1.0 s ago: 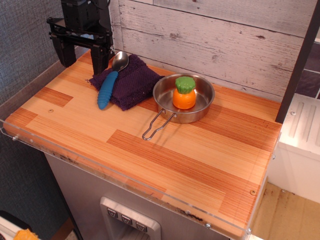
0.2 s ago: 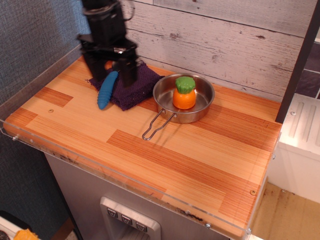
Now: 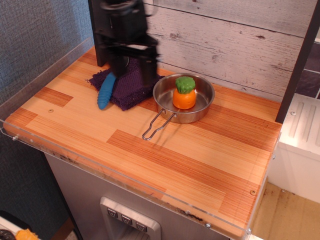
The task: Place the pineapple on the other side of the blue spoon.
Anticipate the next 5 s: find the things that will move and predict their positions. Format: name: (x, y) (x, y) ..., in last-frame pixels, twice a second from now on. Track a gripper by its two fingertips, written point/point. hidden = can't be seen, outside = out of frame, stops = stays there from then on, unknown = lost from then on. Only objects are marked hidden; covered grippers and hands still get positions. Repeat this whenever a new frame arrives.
orange toy pineapple with green top: (185, 93) (185, 93) (185, 93) (185, 94) (185, 91) (138, 76) (81, 65) (60, 80) (57, 89) stops
black robot gripper: (118, 75)/(149, 85) (156, 71)/(185, 81) (169, 79)/(197, 89) (172, 84)/(195, 92) (174, 83)/(194, 91) (127, 68)/(147, 74) (69, 57)/(87, 61) (47, 74)/(65, 76) (43, 83)/(62, 85) (45, 79)/(73, 82) (53, 59)/(82, 65)

